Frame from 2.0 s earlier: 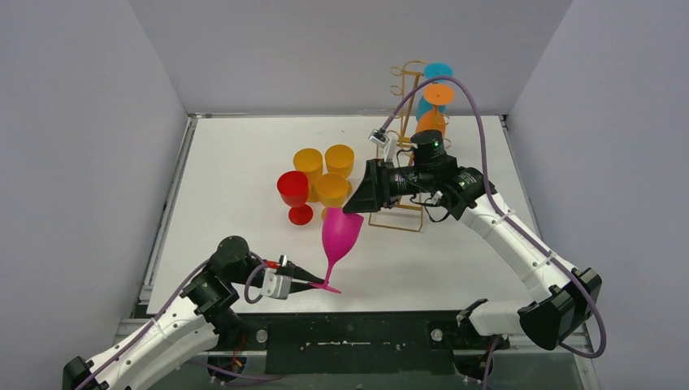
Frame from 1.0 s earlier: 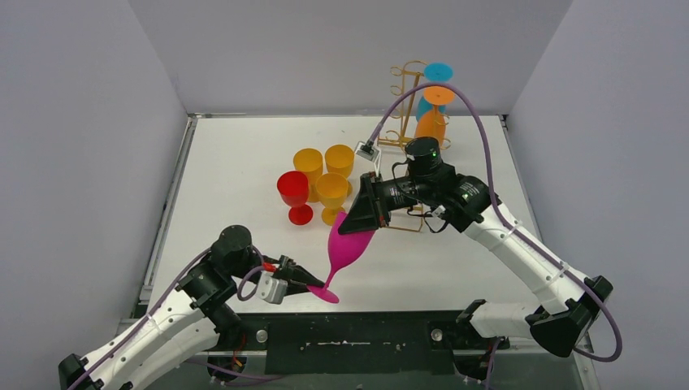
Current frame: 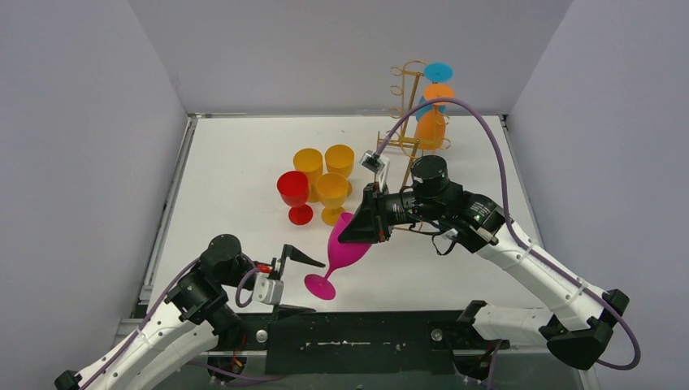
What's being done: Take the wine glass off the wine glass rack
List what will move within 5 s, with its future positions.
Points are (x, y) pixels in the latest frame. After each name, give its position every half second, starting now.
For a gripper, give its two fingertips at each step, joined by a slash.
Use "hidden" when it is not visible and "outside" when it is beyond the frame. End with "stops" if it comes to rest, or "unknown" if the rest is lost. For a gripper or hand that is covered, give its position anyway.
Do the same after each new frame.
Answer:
magenta wine glass: (342, 249) (342, 251) (337, 243) (322, 232) (306, 226) stops
robot's left gripper: (325, 266)/(317, 309) (296, 227)/(314, 262) (227, 221)/(264, 218) (206, 229)/(239, 215) (208, 227)/(241, 214) (212, 225)/(245, 213) stops
robot's right gripper: (339, 238)/(340, 237) (346, 231)/(348, 230) (331, 238)/(334, 236) (310, 228)/(313, 226) (293, 222)/(295, 220) (293, 222)/(296, 220) (290, 223)/(293, 220) (278, 217)/(288, 210) (310, 214)/(328, 203) (382, 238)/(406, 238) (441, 205)/(462, 219)

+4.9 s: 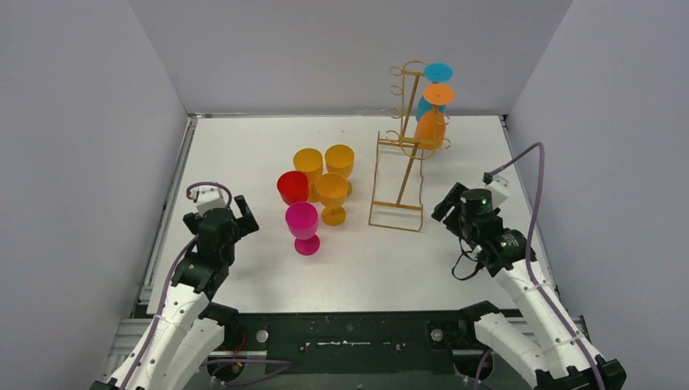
orange wine glass: (433, 121) (433, 121) (433, 121) (434, 121) (437, 118) (439, 114) (442, 110) (453, 113) (463, 117) (481, 126) (485, 155)
robot's left gripper: (213, 223)/(246, 211) (212, 222)/(246, 210) (213, 221)/(246, 209) (214, 220)/(247, 209) (214, 220)/(248, 209) (215, 220)/(249, 209) (216, 220)/(249, 209) (217, 220)/(251, 210) (217, 220)/(251, 210) (215, 217)/(249, 207) (233, 200)/(267, 201)
robot's right gripper: (437, 208)/(458, 221) (461, 148)/(479, 168) (456, 96)/(469, 111) (448, 93)/(454, 100) (451, 94)/(453, 97) (460, 95)/(461, 97) (464, 95)/(465, 97) (473, 95)/(473, 97) (477, 100)/(478, 102) (496, 113)/(497, 115) (497, 144)/(499, 145)

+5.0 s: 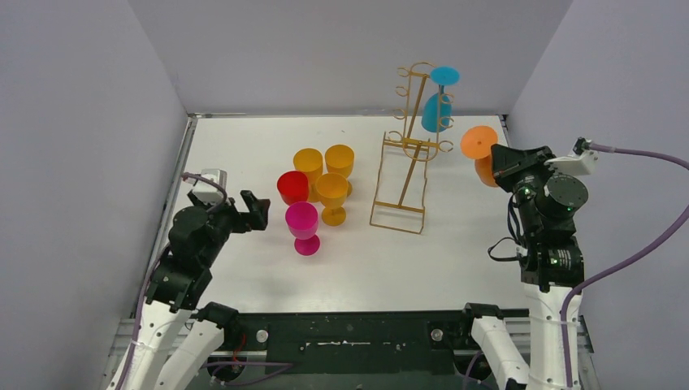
orange wine glass: (486, 157) (464, 183) (426, 201) (388, 220) (361, 231) (354, 227) (351, 220) (357, 222) stops
robot's left gripper: (234, 198)/(268, 199) (277, 203)/(299, 211) (315, 213)/(329, 225) (353, 231)/(366, 245) (352, 223)/(362, 236) (353, 230)/(354, 231) (352, 233)/(353, 234) (355, 238)/(355, 239) (353, 235)/(356, 241) (355, 238)/(356, 239) (356, 243)/(358, 249)
robot's right gripper: (496, 146)/(498, 147) (472, 176)/(474, 177) (443, 182)/(444, 183) (411, 200)/(412, 200) (370, 216)/(371, 216) (367, 215)/(368, 215) (358, 229)/(361, 227) (356, 240)/(357, 239) (358, 241)/(359, 240) (355, 240)/(358, 235) (356, 235)/(356, 234)

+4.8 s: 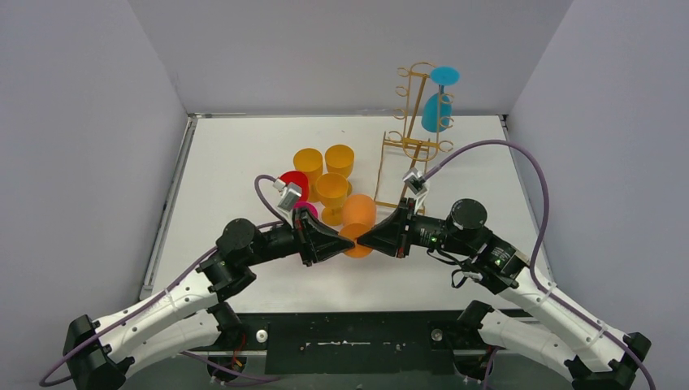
orange wine glass: (358, 224) (353, 223) (353, 222) (347, 231) (339, 240) (344, 244) (350, 249) (353, 252) (351, 256) stops
robot's left gripper: (355, 242)/(355, 243) (357, 243)/(358, 252) (357, 244)/(357, 245) (349, 254)/(349, 255) (328, 290)/(328, 293) (334, 294)/(333, 297) (335, 294)/(335, 297) (334, 293)/(333, 296) (333, 296)/(332, 299) (332, 293)/(328, 307) (328, 276)/(324, 313)
robot's right gripper: (357, 238)/(358, 237) (356, 235)/(356, 234) (353, 239)/(354, 235) (373, 225)/(382, 206) (364, 212)/(379, 200) (357, 211)/(364, 203) (350, 225)/(353, 221) (350, 228)/(349, 226) (349, 233)/(349, 232) (345, 244)/(345, 243) (346, 244)/(346, 242)

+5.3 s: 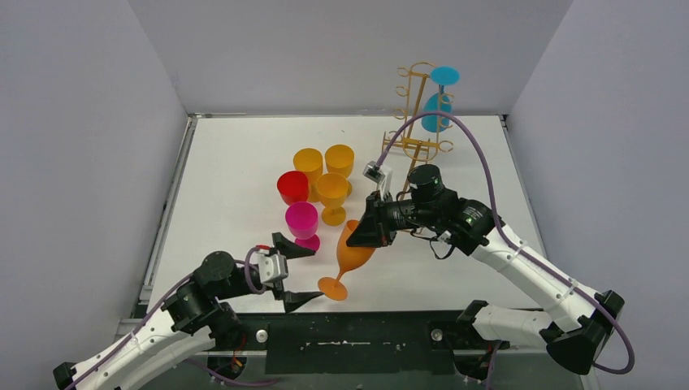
orange wine glass: (352, 253) (353, 246) (351, 240) (348, 234) (344, 229) (340, 227) (339, 226) stops
robot's left gripper: (316, 252)/(324, 291) (257, 209)/(292, 219) (228, 215)/(267, 217) (214, 210)/(252, 207) (212, 217)/(247, 209) (212, 212)/(247, 206) (216, 212)/(251, 207) stops
robot's right gripper: (347, 242)/(348, 241) (349, 238)/(352, 236) (341, 237)/(344, 236) (336, 230)/(338, 228) (330, 224)/(333, 222) (324, 223)/(327, 221) (323, 223)/(327, 220) (324, 218)/(327, 217) (325, 216)/(328, 215) (321, 213)/(327, 210) (340, 205)/(363, 197)

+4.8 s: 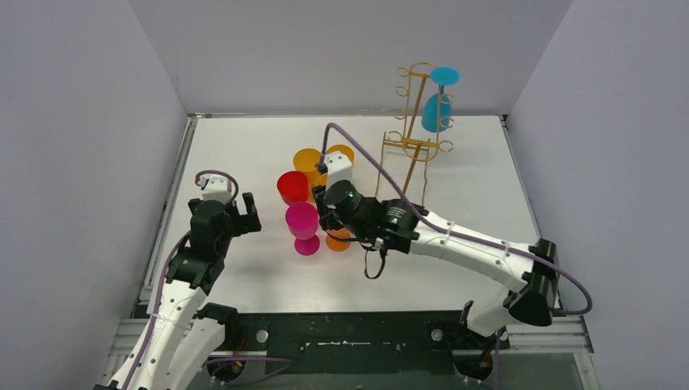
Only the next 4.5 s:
robot's right gripper: (320, 209)/(332, 204) (378, 220)/(403, 218) (421, 213)/(448, 222) (451, 194)/(472, 212) (469, 126)/(487, 146) (461, 79)/(477, 96) (456, 74)/(467, 88) (450, 73)/(459, 85) (450, 77)/(455, 84) (451, 71)/(457, 79)

